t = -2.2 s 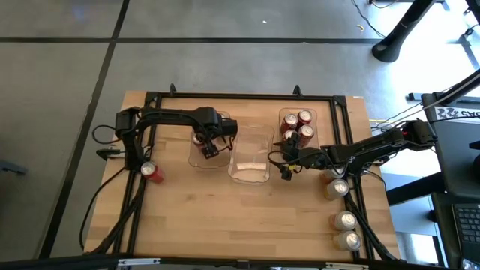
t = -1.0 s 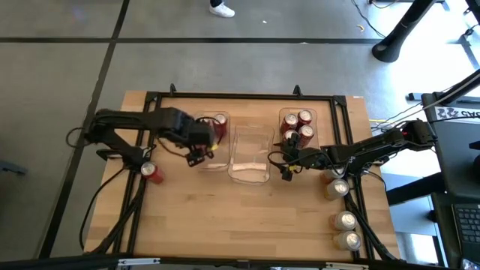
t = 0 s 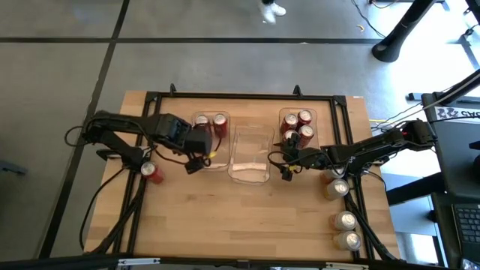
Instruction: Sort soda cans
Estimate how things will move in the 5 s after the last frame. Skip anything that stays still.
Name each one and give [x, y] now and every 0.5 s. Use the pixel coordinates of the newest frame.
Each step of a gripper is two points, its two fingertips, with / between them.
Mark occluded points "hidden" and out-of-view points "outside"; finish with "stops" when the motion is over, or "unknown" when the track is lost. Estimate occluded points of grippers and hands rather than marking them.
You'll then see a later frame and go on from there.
red soda can: [152, 173] [152, 173] [152, 173] [152, 173] [152, 173] [151, 173] [161, 177] [182, 174] [203, 158] [216, 145] [218, 142]
robot's left gripper: [189, 140]/[197, 159] [176, 152]/[182, 171] [158, 162]/[163, 181] [158, 157]/[161, 176] [146, 162]/[148, 180] [145, 164]/[148, 179] [155, 167]/[160, 181] [171, 167]/[179, 179] [189, 152]/[198, 162] [207, 128]/[213, 140] [211, 124]/[214, 138]

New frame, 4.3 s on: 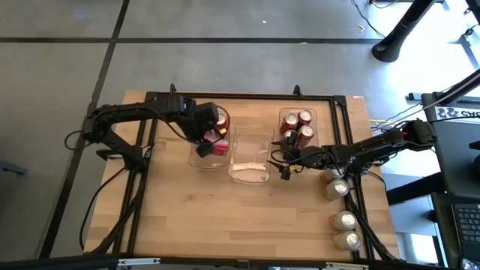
red soda can: [215, 147] [217, 143] [219, 139] stops
robot's left gripper: [201, 141]/[208, 152] [207, 123]/[212, 137] [210, 124]/[213, 138] [207, 126]/[210, 140] [210, 127]/[213, 141] [216, 125]/[220, 140] [219, 122]/[223, 139] [225, 146]/[228, 165] [227, 170]/[228, 188] [216, 171]/[220, 187] [216, 171]/[219, 188]
robot's right gripper: [267, 160]/[271, 143] [267, 160]/[271, 143] [267, 160]/[272, 143] [268, 160]/[272, 143] [267, 160]/[272, 143] [268, 160]/[272, 144] [268, 160]/[272, 144] [268, 171]/[269, 154] [273, 179]/[273, 161] [294, 166]/[302, 150] [316, 170]/[331, 160]

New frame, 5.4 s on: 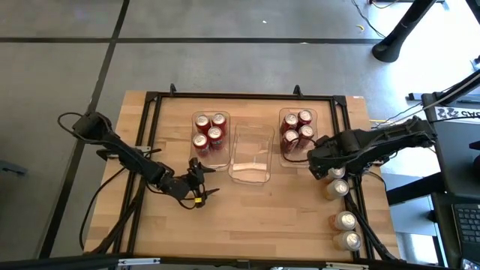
silver and orange soda can: [333, 173] [333, 173] [333, 173] [333, 174] [332, 175] [318, 173] [295, 167] [272, 161] [261, 145] [261, 141] [262, 140]
robot's left gripper: [216, 172]/[219, 189] [216, 172]/[219, 189] [216, 171]/[219, 188] [216, 171]/[219, 188] [216, 171]/[219, 188] [216, 171]/[219, 188] [216, 171]/[220, 188] [219, 169]/[223, 185] [222, 167]/[227, 183] [215, 163]/[221, 179] [210, 161]/[216, 176]
robot's right gripper: [320, 170]/[335, 161] [330, 174]/[343, 163] [329, 177]/[342, 166] [328, 178]/[341, 168] [329, 177]/[340, 168] [321, 174]/[332, 165] [300, 175]/[309, 166] [277, 166]/[282, 154] [265, 149]/[270, 136] [267, 142]/[271, 129] [266, 141]/[269, 128]

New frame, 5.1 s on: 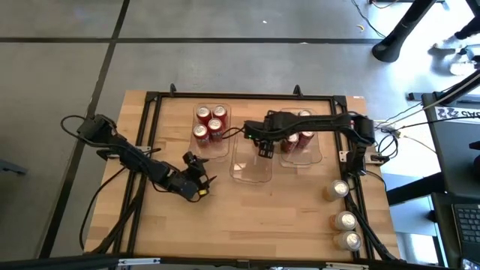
robot's right gripper: [265, 141]/[269, 128] [263, 143]/[267, 129] [262, 144]/[266, 128] [267, 145]/[273, 128] [277, 184]/[283, 166] [294, 212]/[299, 193] [316, 222]/[326, 204] [338, 213]/[354, 202] [337, 219]/[353, 209] [337, 220]/[353, 211] [337, 227]/[352, 218]

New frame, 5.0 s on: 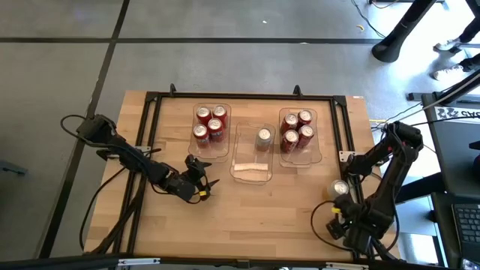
silver and orange soda can: [343, 221] [341, 221] [334, 221] [299, 215] [276, 204] [252, 174] [247, 147] hidden hidden hidden hidden
robot's right gripper: [337, 227]/[352, 218] [336, 225]/[348, 217] [326, 222]/[337, 213] [298, 217]/[306, 206] [278, 211]/[283, 197] [255, 177]/[259, 162] [250, 151]/[254, 137] [247, 142]/[251, 129] [245, 144]/[250, 130] stops

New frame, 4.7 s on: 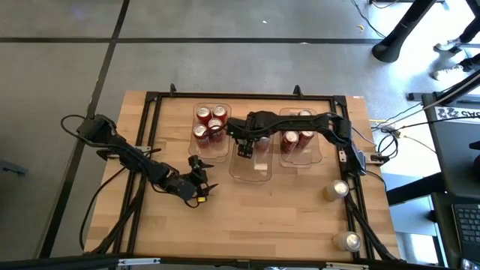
robot's right gripper: [244, 146]/[249, 130] [245, 144]/[250, 127] [254, 158]/[259, 140] [262, 198]/[268, 178] [267, 210]/[274, 189] [302, 200]/[313, 184] [309, 201]/[323, 187] [318, 202]/[330, 186] [330, 194]/[341, 179] [327, 194]/[339, 180] [331, 191]/[344, 177]

